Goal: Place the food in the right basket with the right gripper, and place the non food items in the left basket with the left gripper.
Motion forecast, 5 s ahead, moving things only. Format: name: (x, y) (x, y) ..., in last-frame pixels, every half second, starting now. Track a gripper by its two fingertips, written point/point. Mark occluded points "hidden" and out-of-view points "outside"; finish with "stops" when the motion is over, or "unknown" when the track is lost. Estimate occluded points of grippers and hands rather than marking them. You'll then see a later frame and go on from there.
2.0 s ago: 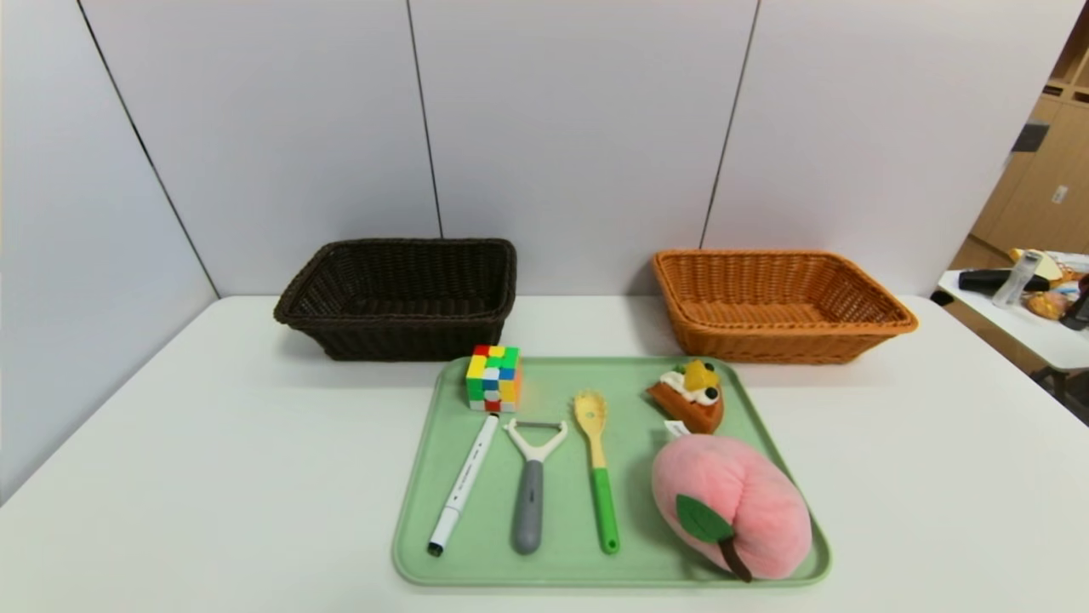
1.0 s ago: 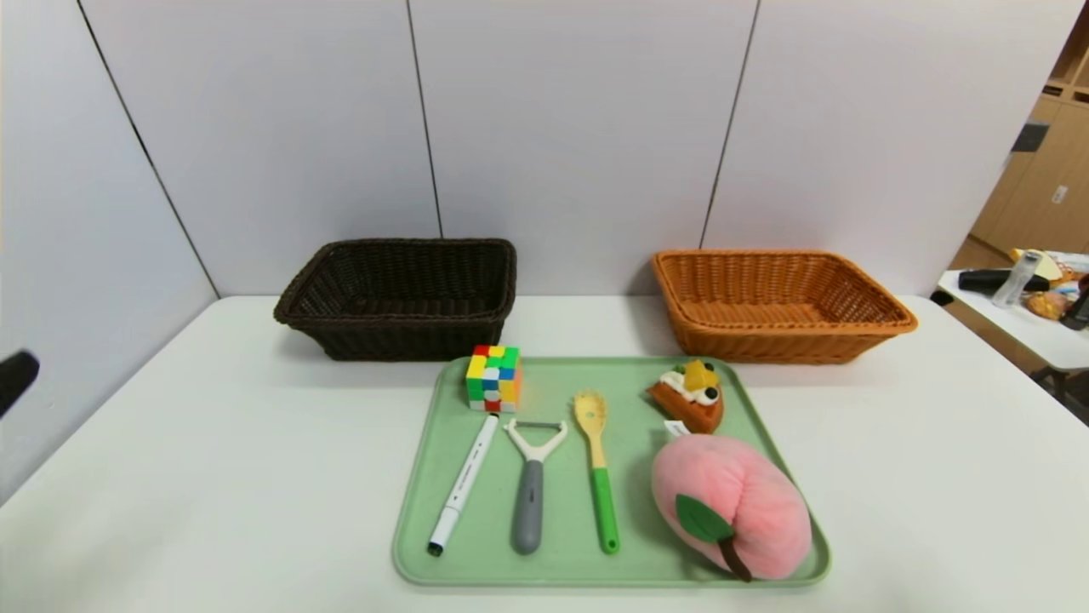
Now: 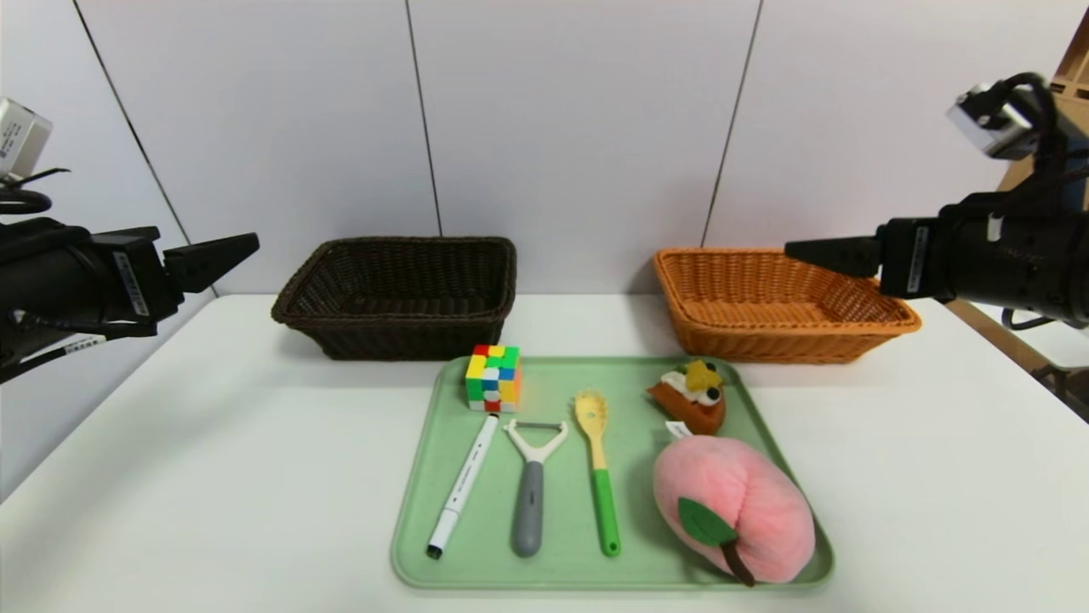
pink plush peach: (733, 507) (733, 507) (733, 507) (732, 506) (728, 501) (724, 497) (719, 497) (723, 491) (740, 369) (824, 234) (829, 238)
robot's left gripper: (145, 240)/(241, 244) (161, 252)/(254, 256) (168, 260)/(259, 264) (172, 269)/(262, 273) (174, 277)/(264, 282) (175, 282)/(264, 286) (176, 288)/(266, 292) (178, 295)/(267, 299) (170, 296)/(260, 300) stops
robot's right gripper: (812, 242)/(895, 236) (754, 362)/(830, 346) (746, 457)/(806, 407) (756, 524)/(796, 440) (736, 543)/(771, 455) (713, 543)/(749, 460) (715, 517)/(731, 480) (723, 511)/(737, 481) (733, 394)/(749, 368) (818, 235)/(844, 223) (836, 235)/(865, 234)

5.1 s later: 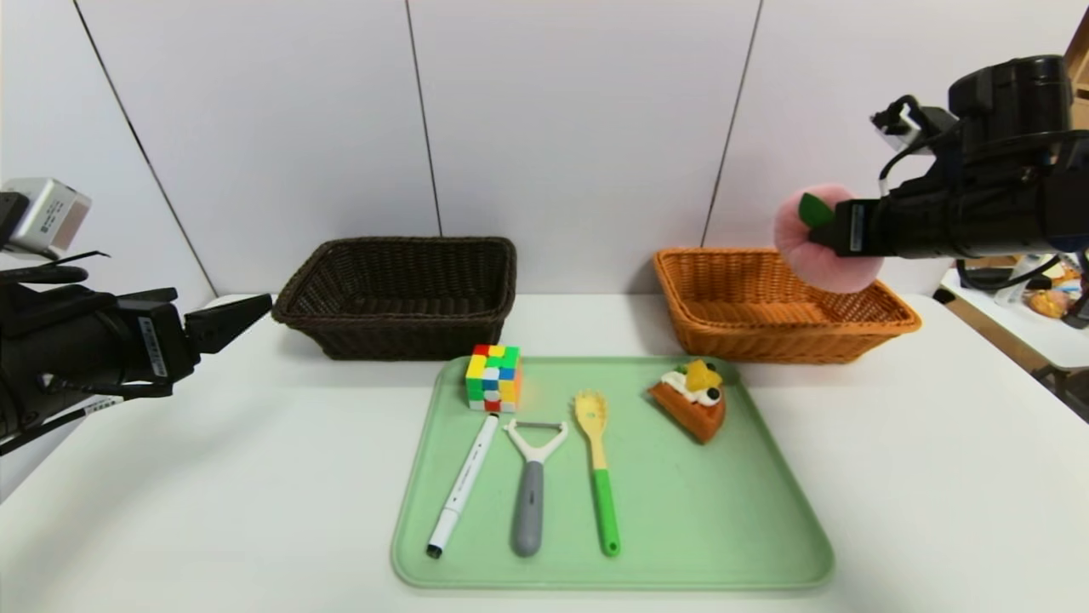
pink plush peach: (829, 240) (823, 265) (816, 282) (805, 292) (793, 293) (790, 295) (790, 295) (790, 295) hidden hidden (790, 295)
robot's right gripper: (829, 237)/(858, 236) (820, 262)/(847, 262) (812, 278)/(840, 278) (797, 280)/(854, 279) (796, 264)/(864, 264) (757, 242)/(834, 242) (721, 320)/(804, 315) (688, 369)/(767, 359) (676, 388)/(752, 377) (662, 402)/(735, 393) (660, 396)/(717, 391)

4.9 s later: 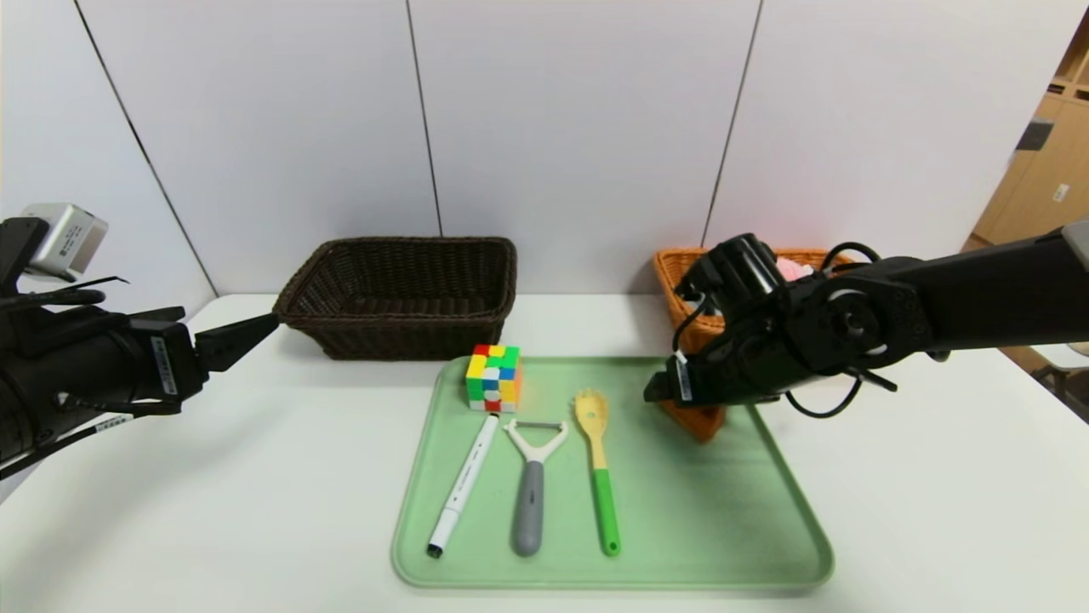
plush pie slice: (689, 400) (691, 402) (700, 320) (712, 237) (735, 241) (720, 283) (712, 293) (705, 293) (703, 295) hidden hidden
robot's right gripper: (656, 398)/(725, 392) (671, 398)/(710, 395) (670, 383)/(706, 379) (685, 251)/(722, 245) (720, 250)/(755, 244) (707, 289)/(739, 283) (697, 295)/(747, 286) (695, 273)/(755, 263) (676, 220)/(749, 211) (621, 312)/(704, 299) (594, 394)/(675, 373)

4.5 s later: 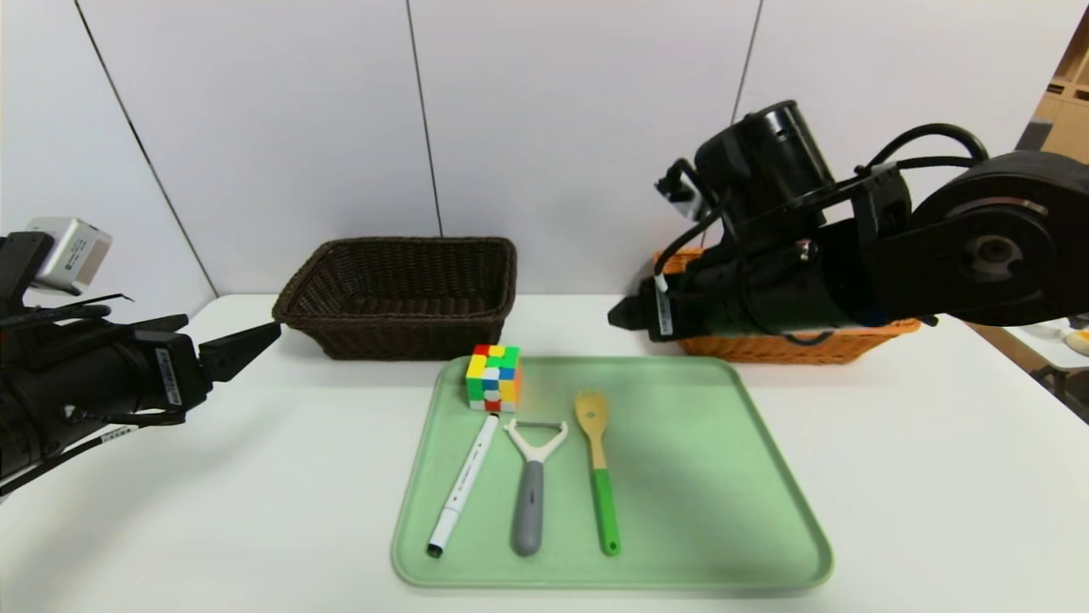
green-handled wooden pasta spoon: (599, 470) (599, 470) (599, 470) (599, 470) (630, 455) (635, 447) (624, 365) (545, 216) (472, 210) hidden hidden
robot's left gripper: (177, 328)/(266, 332) (171, 318)/(262, 323) (158, 300)/(252, 308) (158, 302)/(252, 310) (158, 301)/(252, 309) (158, 302)/(252, 310) (158, 299)/(252, 307) (167, 303)/(259, 312) (169, 309)/(261, 318) (174, 311)/(264, 320) (182, 308)/(271, 317)
robot's right gripper: (620, 323)/(704, 309) (594, 397)/(674, 376) (589, 429)/(666, 408) (589, 451)/(659, 426) (617, 444)/(639, 436) (626, 436)/(629, 435) (614, 339)/(617, 338) (534, 202)/(538, 201) (463, 196)/(466, 195) (453, 236)/(456, 235) (444, 250)/(484, 232)

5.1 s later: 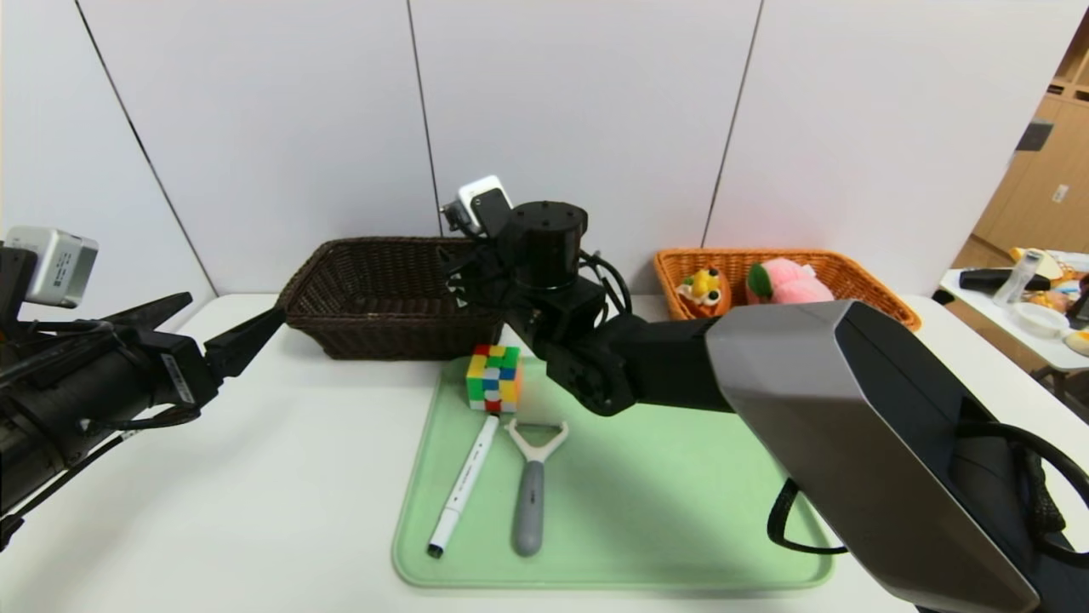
grey-handled peeler: (533, 484) (533, 484) (533, 484) (533, 484) (533, 484) (533, 484) (533, 484) (533, 484) (533, 484) (543, 484) (596, 484)
robot's left gripper: (183, 308)/(272, 318) (185, 311)/(274, 321) (183, 312)/(272, 321) (199, 309)/(286, 321) (253, 319)/(332, 335) (311, 338)/(385, 363) (355, 371)/(427, 417) (406, 427)/(478, 478) (439, 438)/(507, 487) (444, 452)/(510, 501) (460, 457)/(511, 494)
robot's right gripper: (449, 247)/(495, 226) (511, 170)/(575, 149) (643, 112)/(724, 87) (806, 204)/(906, 184) (895, 263)/(1010, 260) (907, 293)/(1024, 291) (909, 308)/(1027, 305) (907, 311)/(1024, 308) (899, 315)/(1014, 311) (891, 318)/(1005, 313) (887, 318)/(999, 313)

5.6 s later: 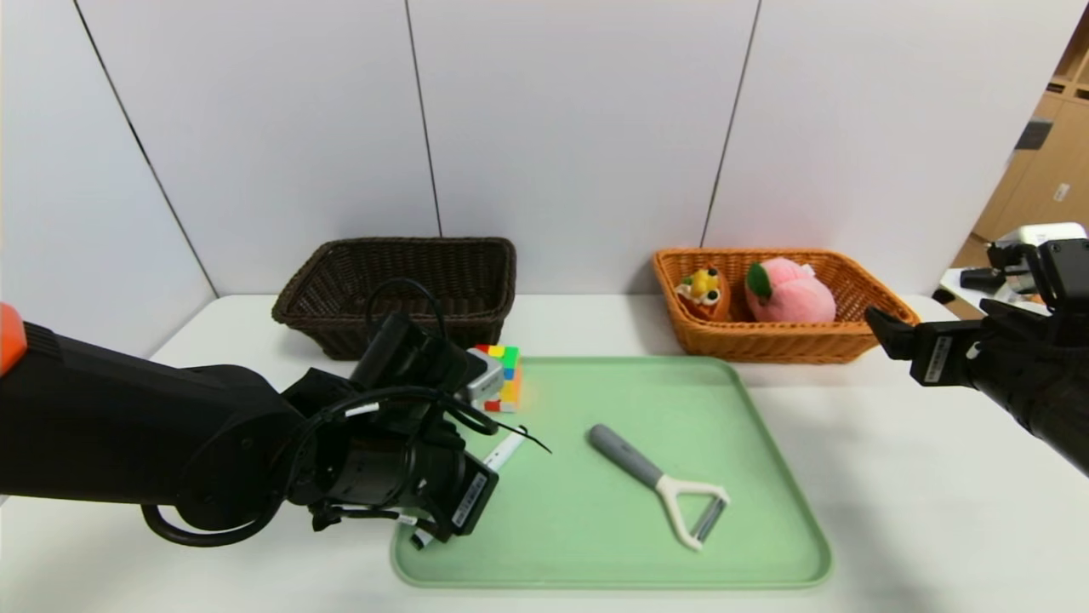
white marker pen: (470, 487) (442, 382) (414, 278) (387, 203) (374, 250) (380, 294) (383, 308) (383, 308) (383, 308) (383, 308) hidden
grey-handled peeler: (660, 484) (669, 476) (677, 468) (684, 461) stops
robot's left gripper: (478, 476)/(484, 481) (479, 451)/(485, 455) (450, 256)/(456, 259) (389, 196)/(395, 197) (377, 248)/(383, 250) (360, 257)/(385, 264) (357, 212)/(403, 231) (474, 232)/(494, 297) (583, 311)/(568, 403) (626, 342)/(596, 423) (647, 386)/(613, 465)
robot's right gripper: (885, 316)/(996, 311) (883, 316)/(994, 310) (882, 320)/(992, 315) (878, 324)/(987, 318) (877, 327)/(986, 322) (876, 328)/(984, 323) (874, 327)/(981, 322) (868, 325)/(974, 320) (863, 336)/(968, 330) (848, 333)/(950, 327) (842, 341)/(942, 338)

